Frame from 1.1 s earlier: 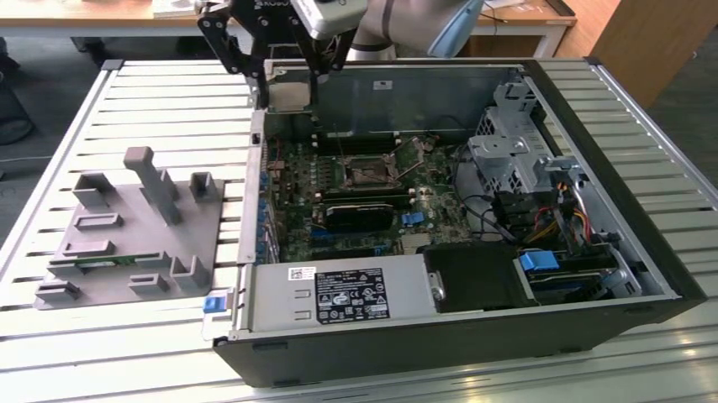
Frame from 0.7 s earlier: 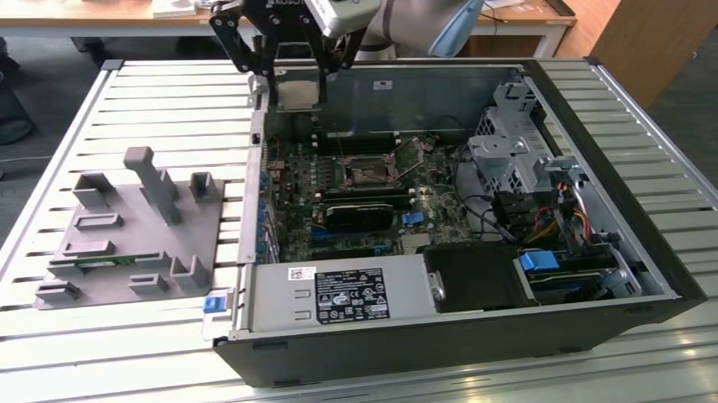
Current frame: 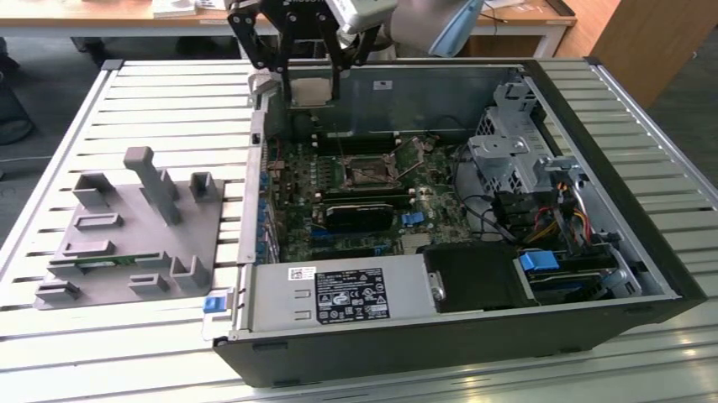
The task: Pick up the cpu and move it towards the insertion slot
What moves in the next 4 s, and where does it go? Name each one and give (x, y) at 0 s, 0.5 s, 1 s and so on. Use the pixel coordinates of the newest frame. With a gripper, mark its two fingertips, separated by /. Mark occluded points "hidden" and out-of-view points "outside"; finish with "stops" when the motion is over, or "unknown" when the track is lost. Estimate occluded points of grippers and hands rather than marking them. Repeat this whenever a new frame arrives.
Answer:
silver square CPU: (311, 91) (320, 87) (329, 82) (334, 79) (341, 76) (347, 72) (356, 70) (364, 68) (371, 66)
gripper: (333, 93)/(292, 95) (342, 90)/(302, 91) (348, 86)/(309, 87) (354, 82)/(316, 83) (359, 78)/(322, 79) (366, 75)/(328, 76) (373, 72)/(336, 73) (382, 70)/(346, 71) (388, 69)/(353, 70)

